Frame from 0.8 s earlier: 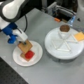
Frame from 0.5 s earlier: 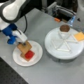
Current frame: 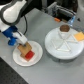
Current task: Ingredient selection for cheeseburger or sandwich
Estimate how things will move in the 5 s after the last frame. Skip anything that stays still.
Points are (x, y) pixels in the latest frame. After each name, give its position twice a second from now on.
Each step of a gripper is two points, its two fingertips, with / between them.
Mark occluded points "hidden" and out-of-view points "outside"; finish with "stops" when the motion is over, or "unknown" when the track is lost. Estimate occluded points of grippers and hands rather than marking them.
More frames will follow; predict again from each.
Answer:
slice of bread: (25, 49) (25, 50) (26, 51) (26, 51) (27, 51) (32, 55) (34, 56) stops
red tomato slice: (29, 55) (29, 55) (29, 55) (29, 55) (29, 55) (30, 57) (31, 59) stops
gripper: (24, 46)/(25, 47) (25, 48)/(26, 48) (25, 48)/(26, 48) (26, 49)/(27, 49) (26, 49)/(27, 49) (25, 49)/(28, 49) (24, 49)/(29, 49) (23, 48)/(29, 49) (21, 44)/(26, 45) (19, 41)/(27, 42) (26, 39)/(34, 41)

